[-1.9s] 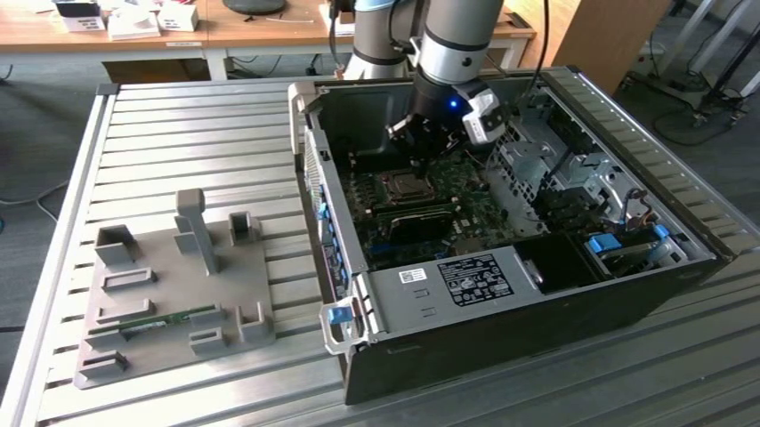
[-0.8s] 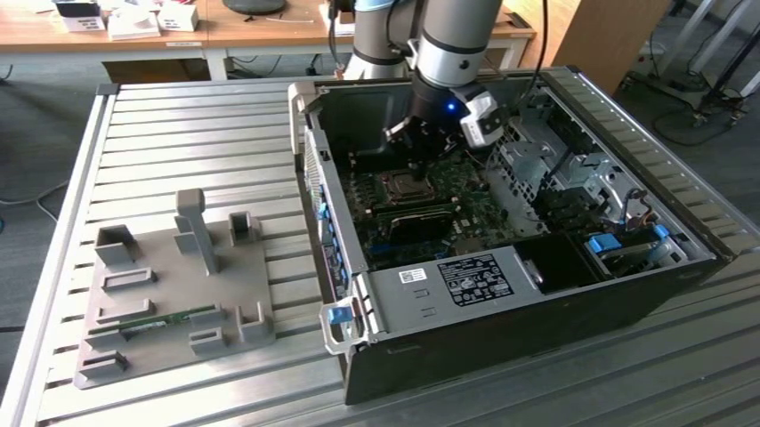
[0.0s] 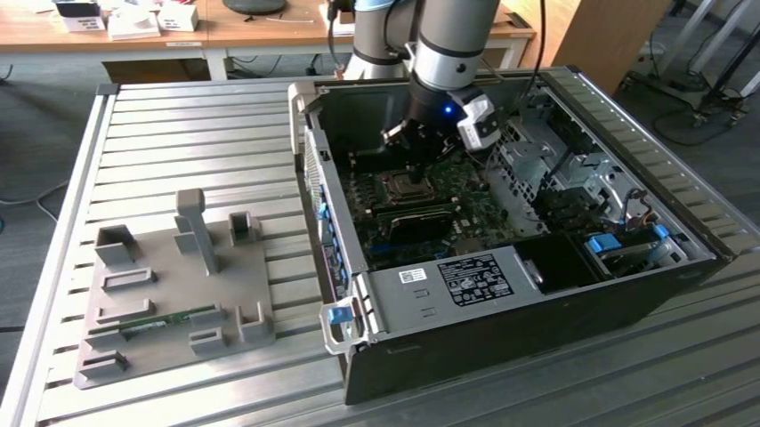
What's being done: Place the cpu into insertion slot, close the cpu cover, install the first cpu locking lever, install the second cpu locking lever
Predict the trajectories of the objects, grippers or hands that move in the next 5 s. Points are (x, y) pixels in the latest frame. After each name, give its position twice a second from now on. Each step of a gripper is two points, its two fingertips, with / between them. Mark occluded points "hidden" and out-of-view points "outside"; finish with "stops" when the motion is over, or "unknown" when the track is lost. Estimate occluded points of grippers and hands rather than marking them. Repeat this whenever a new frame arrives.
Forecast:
black robot gripper: (413, 183)/(418, 183) (411, 184)/(416, 184) (409, 186)/(414, 186) (407, 188)/(412, 188) (407, 188)/(412, 188) (406, 189)/(411, 189) (405, 190)/(410, 190) (404, 192)/(409, 192) stops

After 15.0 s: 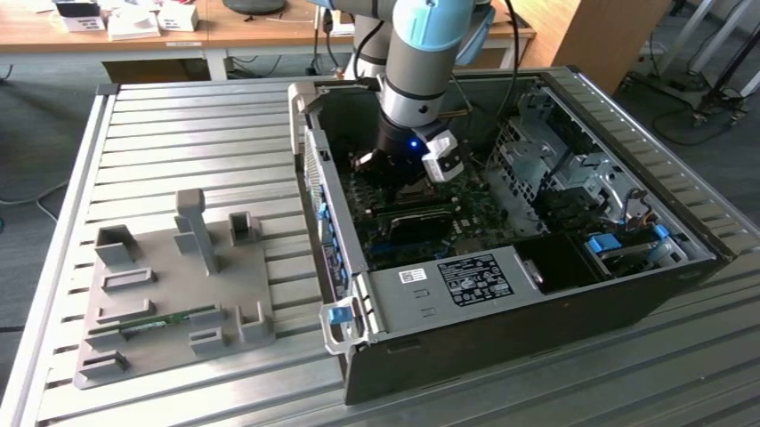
black robot gripper: (387, 205)/(392, 205) (387, 206)/(392, 206) (387, 206)/(392, 206) (387, 206)/(392, 206) (387, 206)/(392, 206) (387, 204)/(392, 204) (387, 202)/(392, 202) (387, 199)/(392, 199) (388, 195)/(393, 195) (389, 191)/(394, 191) (389, 187)/(394, 187)

